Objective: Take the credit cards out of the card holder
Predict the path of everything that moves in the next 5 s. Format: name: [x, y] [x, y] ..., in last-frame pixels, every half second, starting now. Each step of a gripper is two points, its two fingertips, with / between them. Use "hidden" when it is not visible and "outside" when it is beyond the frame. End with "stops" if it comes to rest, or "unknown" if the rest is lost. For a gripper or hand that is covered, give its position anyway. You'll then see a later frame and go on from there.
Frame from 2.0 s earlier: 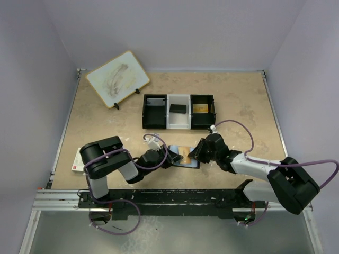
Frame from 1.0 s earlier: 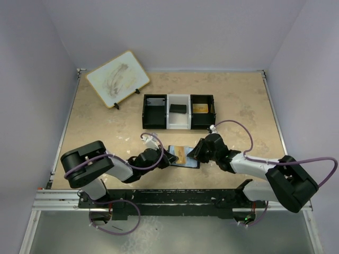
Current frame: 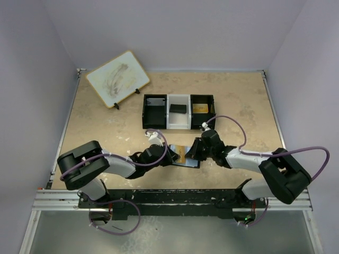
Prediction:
gold credit card: [180, 155] [179, 154] [176, 153] [176, 156] [175, 156] [174, 155] [174, 156] [175, 156] [176, 155] [181, 143] [201, 114]
robot's left gripper: [178, 156]/[179, 156] [180, 156]/[180, 156] [174, 154]/[174, 154] [171, 158]/[171, 158] [172, 155]/[172, 155] [170, 153]/[170, 153] [171, 155]/[171, 155] [170, 156]/[170, 156] [172, 157]/[172, 157] [169, 157]/[171, 153] [156, 146]/[164, 142]
robot's right gripper: [185, 156]/[185, 156] [186, 156]/[186, 157] [182, 149]/[186, 150] [181, 160]/[184, 163] [179, 159]/[182, 161] [180, 152]/[183, 155] [178, 156]/[180, 159] [176, 155]/[178, 158] [178, 157]/[178, 157] [180, 147]/[180, 147] [208, 109]/[208, 109]

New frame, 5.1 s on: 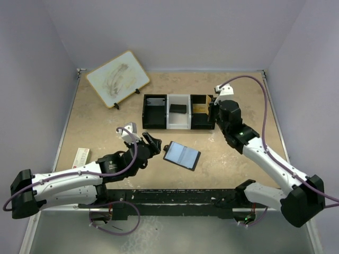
gold credit card: [208, 105] [199, 108] [194, 111] hidden hidden hidden hidden [202, 110] stops
robot's left gripper: [150, 144]/[159, 140] [133, 143]/[145, 140] [128, 143]/[142, 140] [129, 144]/[143, 141] [131, 144]/[145, 141] [131, 144]/[145, 141] [134, 145]/[148, 143] [137, 145]/[151, 143] [151, 146]/[163, 145] [165, 151]/[174, 151] [167, 153]/[174, 153]
robot's right gripper: [209, 107]/[209, 107] [210, 106]/[210, 106] [206, 109]/[206, 109] [205, 106]/[205, 106] [201, 103]/[201, 103] [202, 106]/[202, 105] [202, 110]/[202, 107] [202, 101]/[204, 97] [195, 128]/[202, 128] [188, 152]/[194, 154] [188, 153]/[193, 156]

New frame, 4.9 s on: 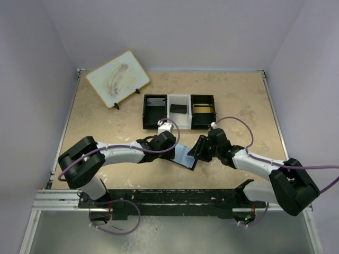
robot's left gripper: [166, 153]/[174, 153] [171, 154]/[175, 154] [172, 154]/[174, 154] [172, 155]/[174, 155] [172, 155]/[174, 155] [172, 155]/[173, 155] [172, 155]/[173, 155] [172, 156]/[173, 156] [173, 156]/[174, 156] [172, 156]/[173, 156] [167, 151]/[170, 151]
robot's right gripper: [188, 153]/[193, 156] [190, 152]/[197, 156] [194, 156]/[201, 159] [194, 156]/[197, 158] [192, 151]/[192, 151] [189, 145]/[193, 147] [188, 145]/[193, 146] [186, 146]/[186, 146] [180, 147]/[182, 147] [182, 146]/[188, 147] [181, 145]/[186, 145]

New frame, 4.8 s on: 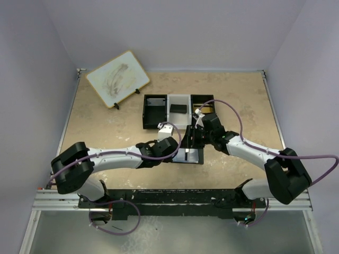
silver credit card with black stripe: [183, 153] [183, 153] [183, 152] [184, 152] [186, 152] [187, 152] [187, 152] [188, 151] [189, 149] [191, 146] [193, 138]
robot's left gripper: [169, 154]/[170, 154] [169, 149]/[173, 149] [174, 151]/[179, 151] [176, 154]/[179, 154] [176, 153]/[177, 153] [174, 153]/[176, 153] [184, 148]/[186, 149] [182, 152]/[182, 152] [182, 152]/[182, 152] [180, 152]/[180, 152] [175, 150]/[178, 149]
robot's right gripper: [179, 146]/[185, 146] [187, 147]/[191, 148] [188, 149]/[191, 150] [187, 151]/[189, 152] [188, 152]/[188, 152] [192, 151]/[192, 151] [192, 151]/[192, 151] [191, 151]/[192, 152] [189, 150]/[189, 151] [193, 149]/[193, 149] [196, 141]/[196, 141]

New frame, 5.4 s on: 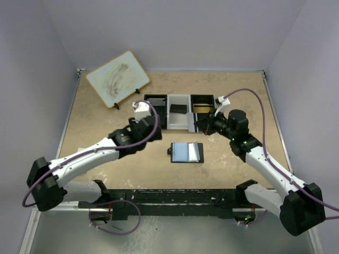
silver credit card with black stripe: [193, 122] [175, 105] [163, 102] [156, 106] [151, 108] [152, 106] [154, 102] hidden hidden hidden hidden
robot's left gripper: [145, 131]/[158, 129] [97, 127]/[110, 122] [90, 132]/[104, 125] [90, 132]/[103, 125] [90, 131]/[104, 125] [91, 132]/[104, 125] [91, 132]/[104, 125] [92, 132]/[105, 125] [93, 132]/[106, 126] stops
robot's right gripper: [195, 123]/[195, 123] [178, 105]/[178, 105] [164, 98]/[164, 98] [157, 100]/[157, 100] [152, 108]/[152, 108] [154, 107]/[154, 107] [157, 102]/[157, 102] [160, 103]/[160, 103] [161, 98]/[161, 98] [161, 99]/[162, 96] [161, 103]/[162, 98]

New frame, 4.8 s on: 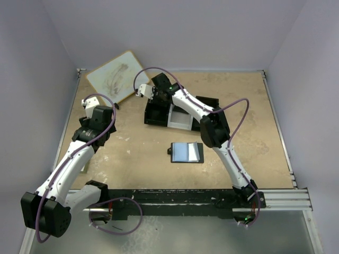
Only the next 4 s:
robot's left gripper: [94, 132]/[107, 126] [95, 132]/[107, 127] [111, 128]/[122, 123] [126, 123]/[135, 117] [127, 122]/[136, 116] [133, 128]/[142, 123] [147, 143]/[157, 140] [134, 142]/[146, 137] [127, 143]/[139, 137]
robot's right gripper: [161, 102]/[162, 97] [158, 98]/[160, 92] [155, 107]/[155, 107] [160, 106]/[160, 106] [157, 107]/[158, 106] [168, 104]/[173, 102] [181, 144]/[191, 143] [177, 146]/[188, 145] [176, 147]/[188, 146]

